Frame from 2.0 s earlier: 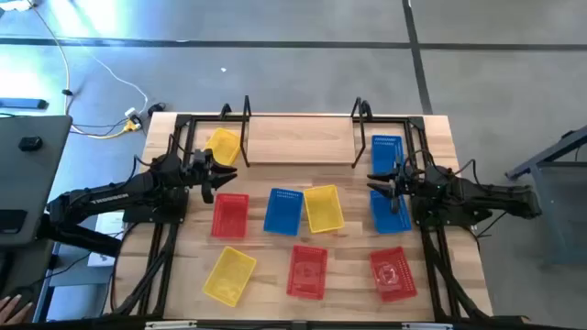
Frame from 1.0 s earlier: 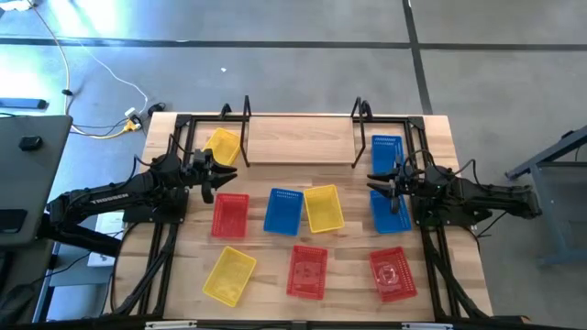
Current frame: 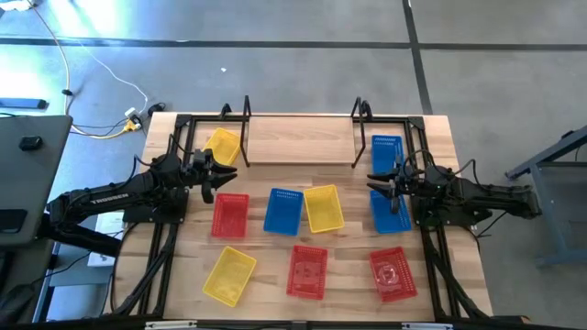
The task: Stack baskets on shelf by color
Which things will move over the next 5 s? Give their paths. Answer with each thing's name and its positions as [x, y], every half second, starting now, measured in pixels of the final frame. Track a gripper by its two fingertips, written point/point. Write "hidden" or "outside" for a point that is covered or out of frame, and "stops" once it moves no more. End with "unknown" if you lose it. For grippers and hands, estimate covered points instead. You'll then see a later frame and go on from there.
robot's right gripper: [366, 184]/[367, 178] [366, 184]/[367, 178] [366, 184]/[367, 178] [366, 184]/[367, 179] [372, 174]/[371, 169] [378, 163]/[378, 158] [359, 180]/[358, 175] [344, 203]/[343, 196] [332, 212]/[332, 205] [330, 231]/[328, 221] [329, 234]/[327, 225]

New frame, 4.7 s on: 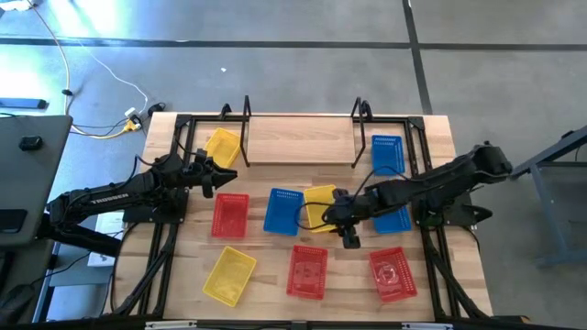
yellow plastic basket: [324, 208] [325, 209] [327, 210] [328, 211] [328, 198] [328, 185] [330, 171] [333, 153] [336, 140] stops
robot's right gripper: [329, 232]/[327, 222] [329, 235]/[328, 226] [330, 232]/[330, 231] [332, 230]/[332, 229] [333, 223]/[333, 223] [334, 212]/[334, 212] [333, 186]/[333, 186] [337, 162]/[337, 162] [339, 160]/[339, 160] stops

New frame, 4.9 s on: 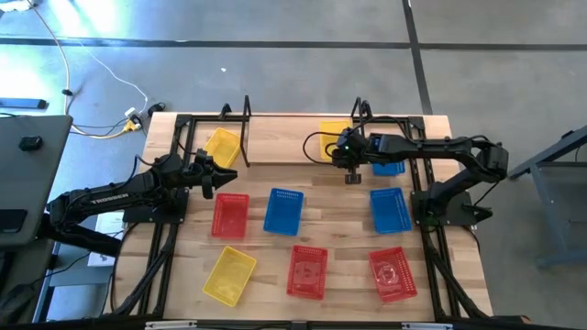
robot's left gripper: [237, 173]/[238, 176] [237, 174]/[238, 177] [238, 175]/[237, 179] [235, 177]/[233, 182] [236, 191]/[234, 197] [232, 224]/[230, 231] [230, 228]/[230, 236] [229, 234]/[229, 242] [230, 232]/[230, 240] [230, 235]/[230, 236] [241, 230]/[241, 231]

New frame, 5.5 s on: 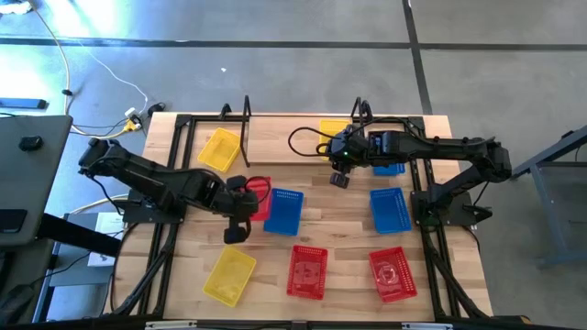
red plastic basket: [254, 199] [263, 169] [265, 149] [264, 138] stops
robot's left gripper: [253, 214]/[253, 214] [261, 186]/[261, 186] [263, 156]/[263, 156] [264, 154]/[264, 154] [266, 155]/[266, 155] [266, 153]/[266, 155] [266, 151]/[266, 157] [263, 149]/[265, 159] [265, 145]/[267, 155] [262, 156]/[263, 167] [259, 165]/[261, 176]
robot's right gripper: [329, 160]/[331, 155] [329, 158]/[332, 152] [329, 158]/[332, 152] [330, 157]/[332, 151] [330, 156]/[333, 150] [330, 156]/[333, 150] [330, 156]/[333, 150] [330, 156]/[333, 151] [329, 161]/[331, 155] [339, 179]/[341, 173] [358, 199]/[360, 193]

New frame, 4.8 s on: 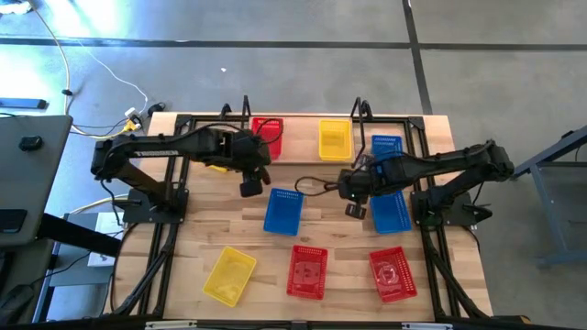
blue plastic basket: [391, 211] [391, 211] [391, 211] [391, 211] [391, 211] [388, 211] [384, 214] [366, 212] [342, 186] [319, 160] [304, 143]
robot's left gripper: [260, 162]/[262, 173] [259, 178]/[261, 189] [257, 183]/[259, 194] [259, 183]/[261, 194] [259, 183]/[261, 194] [259, 183]/[261, 194] [258, 183]/[260, 194] [250, 177]/[252, 188] [237, 166]/[239, 177] [233, 164]/[236, 175] [233, 160]/[236, 171]
robot's right gripper: [349, 192]/[351, 186] [372, 207]/[373, 201] [389, 220]/[390, 214] [392, 233]/[391, 226] [392, 235]/[392, 229] [392, 235]/[392, 230] [386, 237]/[386, 237] [364, 232]/[364, 232] [333, 208]/[333, 208] [310, 184]/[310, 184] [298, 155]/[298, 155]

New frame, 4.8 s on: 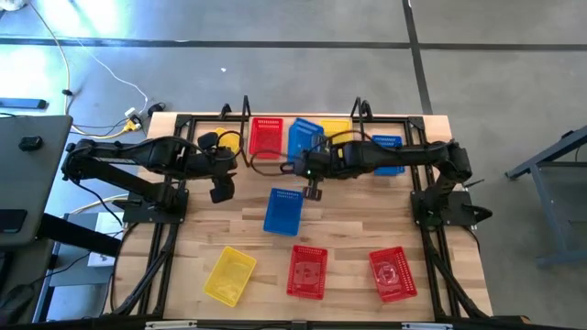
robot's left gripper: [233, 161]/[236, 173] [232, 158]/[235, 169] [231, 155]/[235, 166] [231, 155]/[235, 166] [231, 155]/[235, 166] [231, 155]/[235, 166] [231, 155]/[235, 166] [229, 156]/[233, 167] [220, 170]/[224, 181] [224, 196]/[224, 207] [224, 217]/[222, 229]
robot's right gripper: [303, 166]/[303, 166] [297, 149]/[297, 149] [301, 156]/[301, 156] [304, 155]/[304, 155] [302, 158]/[302, 158] [301, 158]/[301, 158] [299, 158]/[299, 154] [301, 157]/[301, 153] [298, 162]/[299, 158] [290, 171]/[293, 167] [290, 197]/[293, 193]

